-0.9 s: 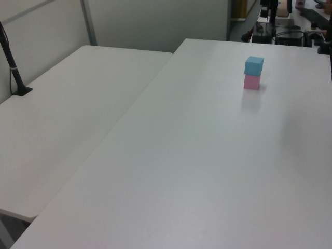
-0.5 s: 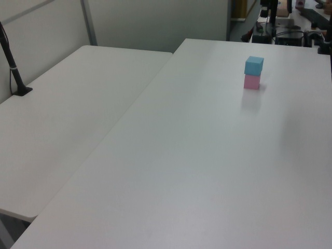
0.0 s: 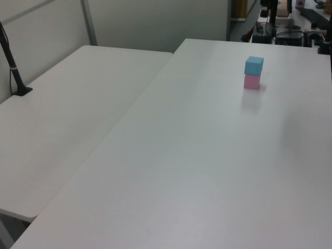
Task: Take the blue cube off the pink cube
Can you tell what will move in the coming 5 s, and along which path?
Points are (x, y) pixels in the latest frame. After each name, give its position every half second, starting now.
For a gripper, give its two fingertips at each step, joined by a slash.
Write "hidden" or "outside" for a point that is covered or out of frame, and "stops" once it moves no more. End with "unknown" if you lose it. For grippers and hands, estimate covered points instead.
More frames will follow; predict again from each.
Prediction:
blue cube: (254, 66) (254, 66) (254, 66) (254, 66) (254, 66) (254, 66) (254, 66) (255, 63) (253, 63) (242, 73) (223, 79)
gripper: (269, 9)/(264, 16) (269, 9)/(266, 17) (277, 13)/(275, 21) (274, 26)/(269, 33) (262, 42)/(255, 50) (260, 51)/(253, 59) (260, 57)/(253, 65) (258, 60)/(253, 66) (259, 55)/(256, 60) (245, 67)/(241, 73) (227, 71)/(222, 77)

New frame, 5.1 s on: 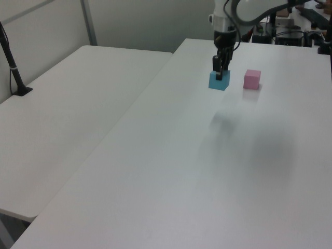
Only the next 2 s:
blue cube: (219, 80) (205, 100) (205, 104) stops
gripper: (224, 73)/(219, 79) (208, 94)/(203, 101) (209, 91)/(200, 102) (215, 61)/(204, 71) (261, 12)/(249, 21)

